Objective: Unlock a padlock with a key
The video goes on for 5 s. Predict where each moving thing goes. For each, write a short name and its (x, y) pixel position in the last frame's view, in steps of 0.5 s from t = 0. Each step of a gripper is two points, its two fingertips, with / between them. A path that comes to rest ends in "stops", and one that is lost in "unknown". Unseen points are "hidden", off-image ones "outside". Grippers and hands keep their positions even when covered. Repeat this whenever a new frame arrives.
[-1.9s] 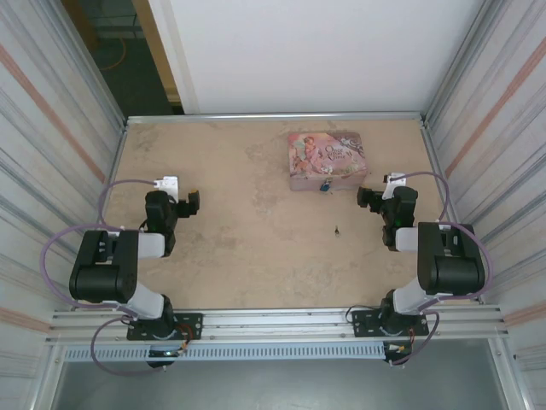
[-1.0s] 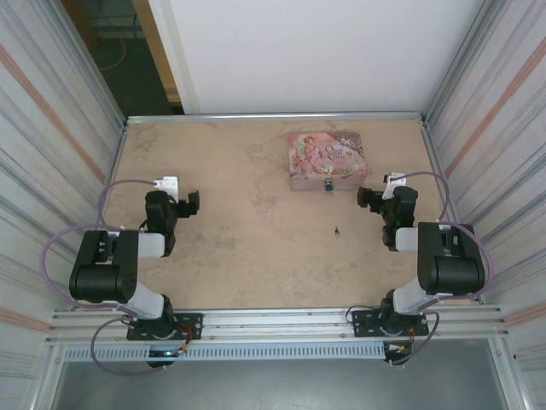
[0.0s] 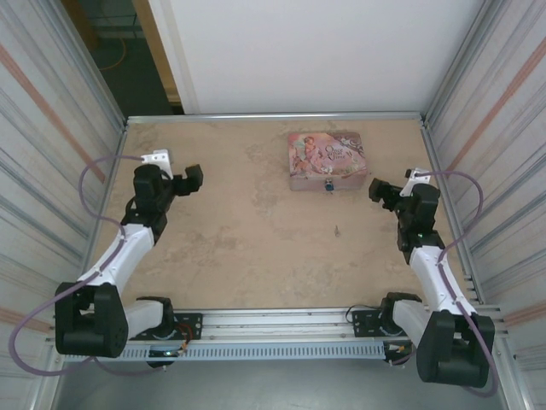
pink illustrated tin box: (328, 161) (328, 161) (328, 161) (328, 161) (316, 168) (298, 177) (279, 182) stops
small blue padlock: (328, 185) (328, 185) (328, 185) (326, 185) (315, 193) (298, 203) (267, 208) stops
robot's left gripper: (166, 170)/(195, 165) (230, 176)/(253, 171) (268, 167)/(286, 161) (289, 168)/(306, 162) (287, 172)/(304, 165) (260, 186)/(279, 180) (241, 181)/(260, 173) (238, 174)/(259, 166) (211, 184)/(233, 178) (206, 235)/(226, 226) (208, 238)/(227, 228)
robot's right gripper: (381, 178)/(410, 187) (374, 174)/(392, 189) (369, 154)/(383, 168) (351, 156)/(365, 169) (343, 165)/(359, 176) (313, 183)/(333, 190) (287, 201)/(310, 204) (293, 203)/(317, 207) (330, 204)/(354, 213) (337, 228)/(350, 235) (336, 231)/(344, 235)

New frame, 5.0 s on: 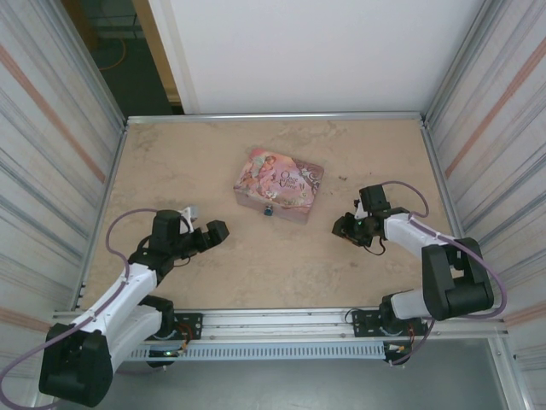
robot's left gripper: (208, 238)/(227, 228) (208, 238)/(227, 228) (208, 238)/(227, 228) (207, 238)/(227, 228) (210, 230)/(228, 220) (238, 212)/(249, 209) (268, 205)/(277, 204) (281, 205)/(288, 205) (281, 204)/(286, 204) (283, 203)/(283, 203) (268, 198)/(268, 198)
robot's right gripper: (336, 231)/(344, 235) (336, 230)/(342, 233) (336, 231)/(340, 233) (335, 227)/(335, 227) (335, 219)/(336, 219) (314, 209)/(314, 209) (296, 213)/(296, 213) (291, 217)/(291, 217) (288, 214)/(288, 214) (286, 213)/(286, 213) (286, 207)/(294, 204)

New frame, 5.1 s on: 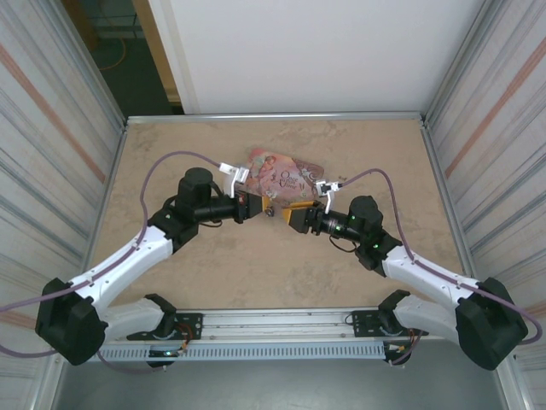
small metal key: (281, 208) (265, 213) (264, 214) (263, 214) (261, 214) (262, 214) (261, 214) (260, 214) (268, 212) (299, 199) (296, 191)
robot's left gripper: (268, 200)/(268, 200) (270, 205)/(270, 205) (269, 204)/(269, 204) (267, 202)/(268, 202) (267, 202)/(267, 202) (265, 202)/(265, 202) (266, 204)/(266, 204) (266, 203)/(266, 203) (249, 198)/(259, 200) (217, 222)/(238, 220) (237, 229)/(254, 226)
robot's right gripper: (284, 209)/(291, 204) (269, 212)/(273, 209) (266, 214)/(270, 211) (266, 214)/(269, 211) (264, 214)/(266, 212) (265, 214)/(266, 213) (265, 214)/(266, 214) (265, 213)/(265, 213) (272, 210)/(272, 210) (302, 198)/(302, 198) (298, 194)/(298, 194)

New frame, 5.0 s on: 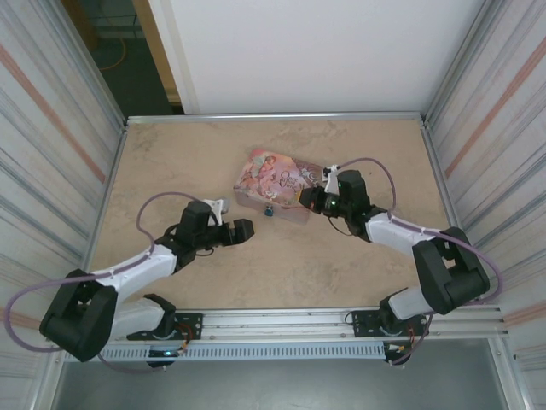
pink illustrated tin box: (279, 185) (279, 185) (279, 186) (278, 187) (277, 187) (277, 187) (278, 188) (278, 188) (280, 189) (282, 192) (287, 196)
small metal key: (296, 191) (292, 186) (291, 190) (288, 195) (288, 196) (288, 197) (288, 197) (288, 197) (290, 198) (297, 200) (297, 222)
robot's left gripper: (237, 229)/(255, 226) (245, 220)/(262, 217) (249, 216)/(265, 215) (251, 218)/(266, 219) (257, 213)/(272, 216) (261, 210)/(274, 213) (266, 212)/(276, 215) (267, 212)/(275, 214) (270, 212)/(276, 213) (271, 215)/(276, 216) (274, 221)/(279, 221)
robot's right gripper: (298, 193)/(298, 193) (296, 189)/(296, 189) (295, 192)/(295, 192) (290, 198)/(291, 198) (291, 198)/(291, 198) (291, 198)/(291, 198) (292, 199)/(292, 199) (292, 199)/(292, 199) (292, 200)/(292, 200) (300, 199)/(300, 199) (300, 222)/(300, 222)

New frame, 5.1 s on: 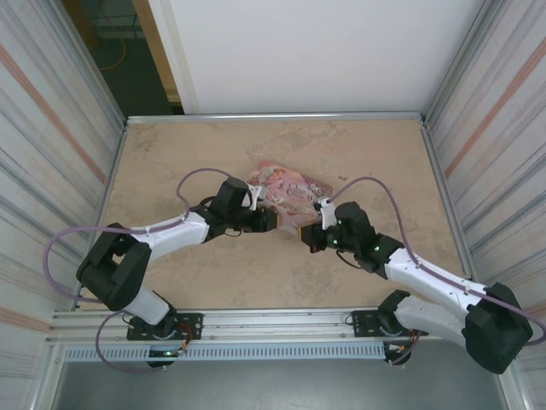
small metal key: (297, 227) (291, 230) (286, 233) (284, 233) (283, 232) (283, 231) (282, 230) (281, 229) (281, 227) stops
robot's right gripper: (300, 227)/(300, 227) (292, 238)/(292, 238) (287, 238)/(287, 238) (285, 234)/(285, 234) (286, 235)/(286, 234) (284, 234)/(284, 234) (283, 232)/(284, 232) (284, 230)/(284, 230) (283, 228)/(283, 228) (282, 227)/(282, 227) (282, 224)/(282, 224)

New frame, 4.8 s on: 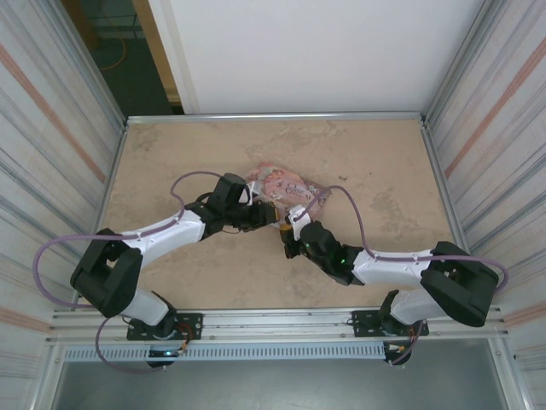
small metal key: (280, 225) (279, 222) (277, 220) (280, 223) (283, 226) (284, 229) (285, 232) stops
robot's left gripper: (275, 219)/(279, 217) (273, 217)/(278, 215) (274, 217)/(278, 216) (274, 219)/(278, 217) (281, 225)/(285, 223) (280, 229)/(287, 226) (271, 227)/(281, 222) (240, 225)/(250, 218) (236, 234)/(244, 224) (248, 237)/(255, 228) (258, 233)/(264, 224)
robot's right gripper: (282, 225)/(282, 225) (280, 223)/(280, 222) (278, 221)/(278, 221) (279, 222)/(279, 222) (285, 229)/(285, 229) (286, 231)/(286, 231) (287, 233)/(287, 233) stops

